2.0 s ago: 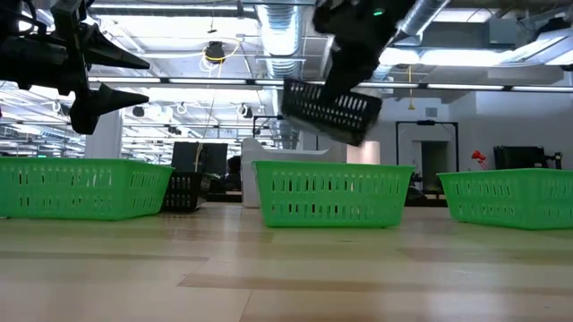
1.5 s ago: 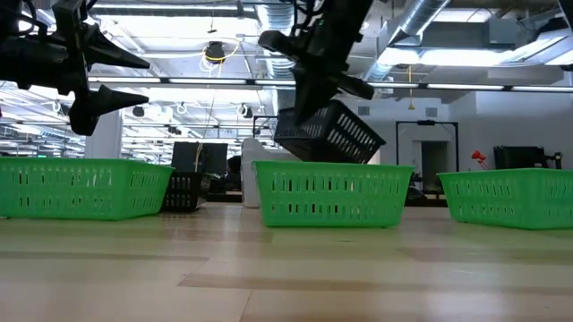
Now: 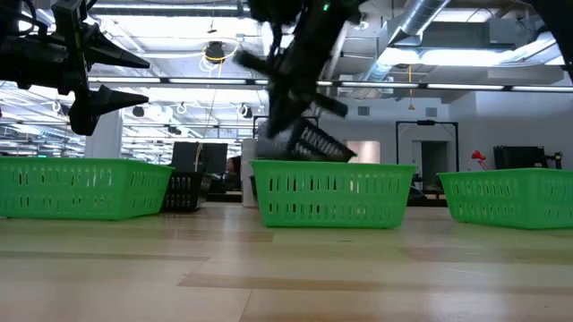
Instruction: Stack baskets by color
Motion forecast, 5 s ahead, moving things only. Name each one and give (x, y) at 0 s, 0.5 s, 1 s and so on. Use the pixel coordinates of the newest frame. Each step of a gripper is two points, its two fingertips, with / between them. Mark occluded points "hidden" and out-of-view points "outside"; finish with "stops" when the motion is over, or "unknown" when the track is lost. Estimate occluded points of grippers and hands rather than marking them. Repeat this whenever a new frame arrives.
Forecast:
black plastic basket: (304, 151) (306, 162) (306, 168) hidden hidden hidden hidden hidden hidden hidden hidden
robot's right gripper: (272, 138)/(273, 139) (275, 159)/(277, 159) (272, 149)/(285, 152) (354, 89)/(367, 92) (280, 67)/(298, 77) (212, 149)/(229, 158) (203, 155)/(220, 165) (196, 171)/(213, 181) (196, 167)/(208, 173) (190, 161)/(209, 173) (187, 177)/(205, 189)

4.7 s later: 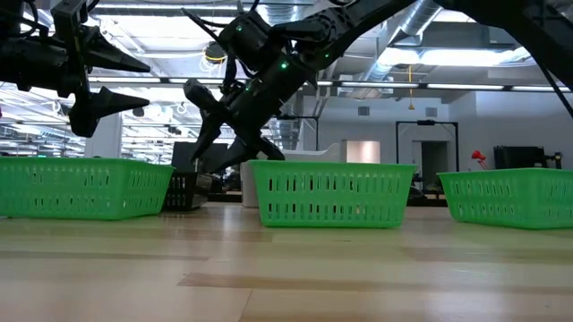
black plastic basket: (171, 191) (165, 187) (185, 149) (259, 127) (333, 131) (305, 154) (301, 176) (299, 181) (297, 186) stops
green plastic basket: (523, 198) (523, 198) (523, 198) (523, 198) (523, 198) (523, 198) (523, 198) (523, 198) (523, 198) (522, 198) (505, 188)
robot's right gripper: (189, 158)/(209, 171) (190, 179)/(204, 189) (197, 150)/(197, 151) (293, 92)/(293, 92) (355, 111)/(356, 112) (327, 137)/(329, 138) (325, 169)/(328, 170) (321, 150)/(338, 157) (425, 123)/(443, 128) (471, 172)/(494, 172) (476, 191)/(478, 190)

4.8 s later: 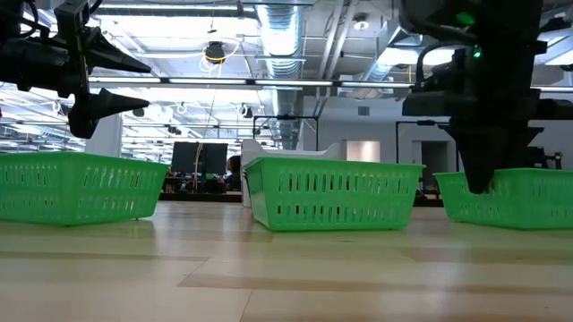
green plastic basket: (333, 193) (333, 193) (333, 193) (333, 193) (335, 193) (341, 194) (344, 194) stops
green plastic basket: (518, 198) (484, 173) (422, 62) (376, 72) (355, 89) (356, 103) (354, 109) (351, 132) (349, 165) (347, 185) (347, 185)
robot's right gripper: (475, 191)/(485, 190) (447, 149)/(448, 149) (390, 22)/(391, 22) (339, 16)/(340, 16) (303, 53)/(304, 53) (312, 74)/(316, 76) (308, 73)/(319, 77) (304, 71)/(321, 78) (267, 56)/(287, 69) (178, 13)/(188, 25) (111, 88)/(114, 86)

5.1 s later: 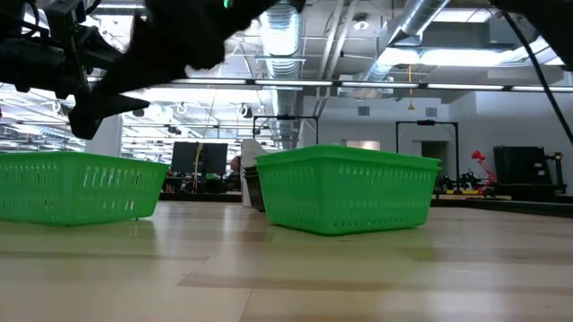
green plastic basket: (69, 188) (95, 146) (103, 146) (103, 146) (103, 146) (103, 146) (103, 146) (103, 146) (95, 145) (86, 144) (106, 145)
robot's right gripper: (101, 100)/(104, 95) (116, 177)/(114, 164) (126, 194)/(126, 184) (159, 141)/(160, 142) (172, 102)/(161, 96) (139, 79)/(127, 63) (135, 75)/(120, 56) (122, 76)/(108, 58) (116, 78)/(107, 65) (100, 85)/(100, 85) (122, 91)/(122, 91)

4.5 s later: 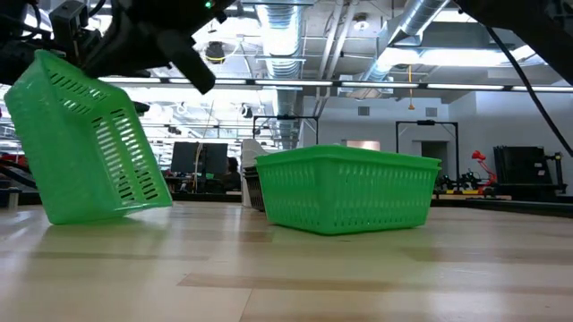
green plastic basket: (86, 144) (106, 145) (125, 146) (145, 147) (147, 147) (147, 147) (127, 105) hidden hidden (347, 93) (348, 119)
robot's left gripper: (149, 118)/(150, 89) (149, 118)/(150, 89) (149, 123)/(151, 95) (147, 149)/(153, 122) (146, 155)/(154, 129) stops
robot's right gripper: (100, 85)/(100, 85) (122, 91)/(122, 91) (137, 87)/(137, 87) (151, 75)/(151, 74) (151, 78)/(150, 71) (146, 89)/(141, 74) (151, 98)/(151, 97) (331, 1)/(331, 2) (411, 34)/(412, 34) (382, 119)/(383, 120) (387, 143)/(388, 143)

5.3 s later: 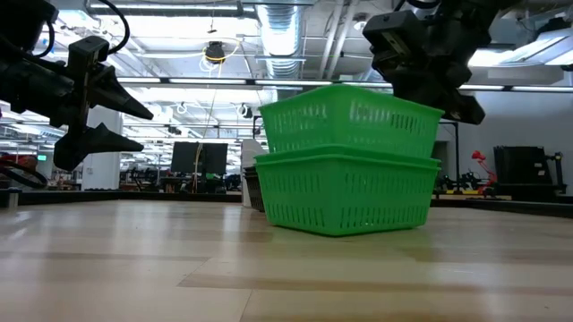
green plastic basket: (346, 194) (343, 180) (346, 187) (347, 195) (343, 176) (343, 187) (343, 195) stops
green plastic basket: (347, 185) (344, 171) (346, 177) (347, 184) (344, 165) (343, 175) (343, 183) stops
green plastic basket: (349, 130) (346, 141) (344, 133) (344, 152) (345, 154) (344, 163) (343, 171) stops
robot's left gripper: (145, 157)/(153, 129) (145, 157)/(153, 130) (145, 157)/(153, 129) (145, 157)/(153, 129) (145, 157)/(154, 129) (146, 155)/(155, 127) (158, 53)/(154, 20) (141, 78)/(136, 49) (142, 106)/(136, 80) stops
robot's right gripper: (383, 141)/(388, 145) (382, 164)/(387, 167) (377, 154)/(383, 160) (368, 115)/(376, 125) (376, 153)/(387, 165) (364, 112)/(379, 136) outside outside/(396, 20) (418, 35)/(415, 54) (462, 34)/(452, 53) (446, 80)/(443, 94)

